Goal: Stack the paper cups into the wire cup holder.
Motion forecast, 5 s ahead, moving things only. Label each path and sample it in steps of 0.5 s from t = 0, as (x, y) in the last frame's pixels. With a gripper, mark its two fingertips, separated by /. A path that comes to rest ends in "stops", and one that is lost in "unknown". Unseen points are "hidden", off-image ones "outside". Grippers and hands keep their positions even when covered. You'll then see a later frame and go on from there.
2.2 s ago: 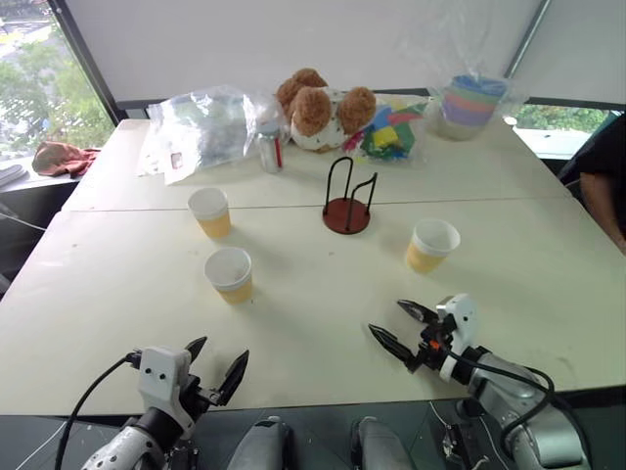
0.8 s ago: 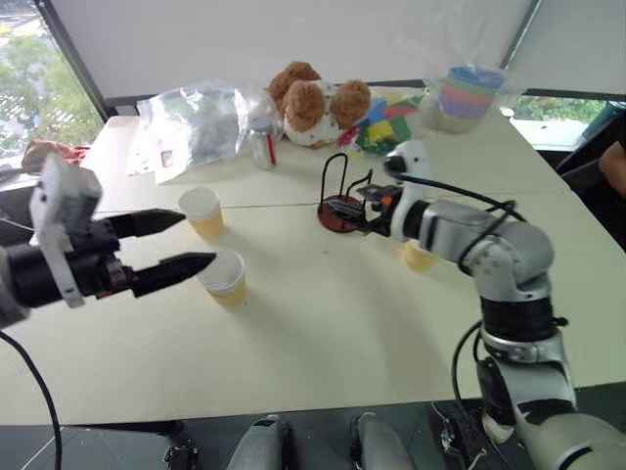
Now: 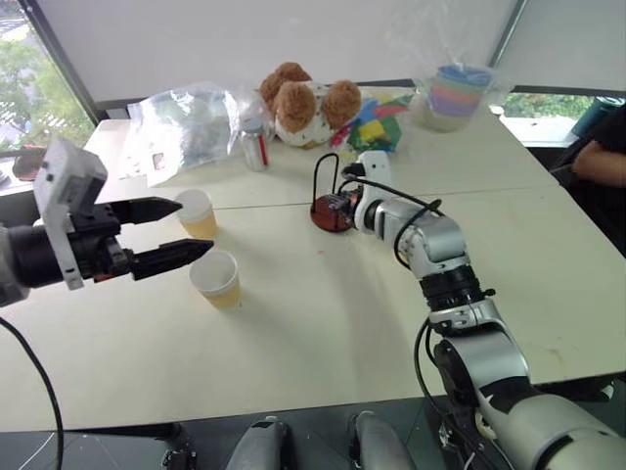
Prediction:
wire cup holder with wooden base: (335, 197) (320, 224) (310, 251) stops
yellow and white paper cup: hidden (414, 241) (420, 242) (422, 242) (422, 242) (420, 241) (405, 199) (360, 194) (317, 209) (308, 246) (312, 248)
left gripper: (183, 206)/(214, 243) (183, 216)/(210, 254) (181, 229)/(204, 268) (195, 228)/(214, 271) (214, 225)/(226, 273) (223, 229)/(234, 278) (211, 231)/(226, 278) (207, 232)/(223, 277) (207, 231)/(224, 277) (203, 232)/(220, 278) (189, 249)/(198, 298)
right gripper: (333, 196)/(327, 205) (326, 223)/(324, 232) (316, 245)/(313, 257) (356, 234)/(355, 260) (411, 218)/(411, 259) (420, 234)/(417, 265) (408, 201)/(404, 215) (367, 195)/(363, 210) (325, 202)/(326, 221) (318, 213)/(335, 238) (348, 213)/(362, 246)

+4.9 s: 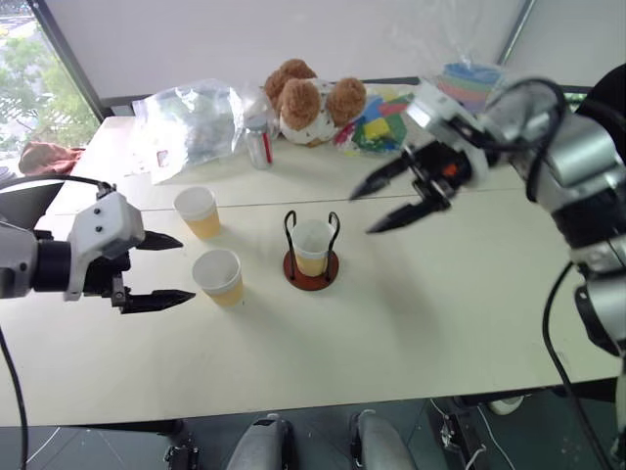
yellow and white paper cup: (219, 277) (221, 275) (225, 272) (234, 258) (290, 204) (318, 196) (321, 222) (320, 241) stops
yellow and white paper cup: (198, 212) (201, 211) (205, 210) (205, 210) (205, 210) (207, 209) (207, 209) (206, 209) (208, 209) (207, 209) (210, 200)
left gripper: (184, 245)/(196, 294) (206, 263)/(209, 310) (221, 273)/(219, 302) (232, 262)/(235, 271) (286, 205)/(288, 217) (313, 195)/(315, 210) (321, 202)/(315, 224) (297, 191)/(285, 225) (222, 186)/(223, 218) (205, 196)/(210, 223) (213, 201)/(218, 214)
right gripper: (349, 199)/(366, 232) (346, 258)/(349, 287) (346, 261)/(344, 289) (358, 255)/(352, 282) (396, 245)/(386, 267) (413, 245)/(399, 265) (412, 243)/(397, 262) (397, 239)/(385, 262) (365, 235)/(356, 264) (356, 234)/(347, 266) (367, 235)/(359, 264)

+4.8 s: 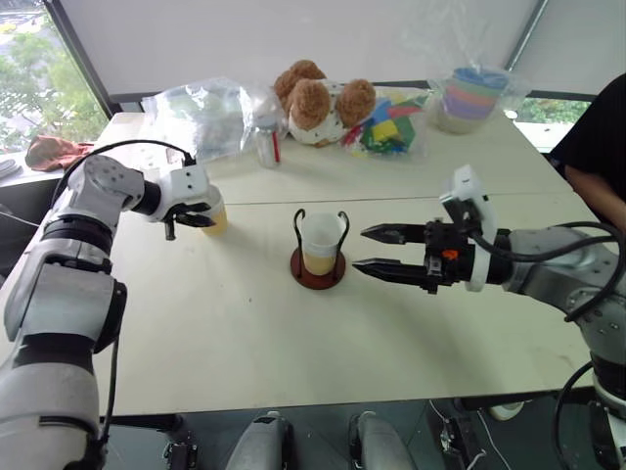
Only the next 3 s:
yellow and white paper cup: (206, 209) (214, 186) (256, 195) (297, 205) (315, 223) (317, 234) (317, 234)
left gripper: (211, 208)/(216, 224) (215, 190)/(221, 198) (253, 196)/(259, 208) (291, 201)/(296, 218) (319, 191)/(312, 218) (269, 174)/(277, 201) (205, 187)/(234, 203)
right gripper: (360, 233)/(351, 263) (379, 237)/(370, 265) (386, 236)/(376, 263) (394, 235)/(382, 260) (398, 238)/(385, 263) (400, 232)/(384, 251) (402, 221)/(383, 235)

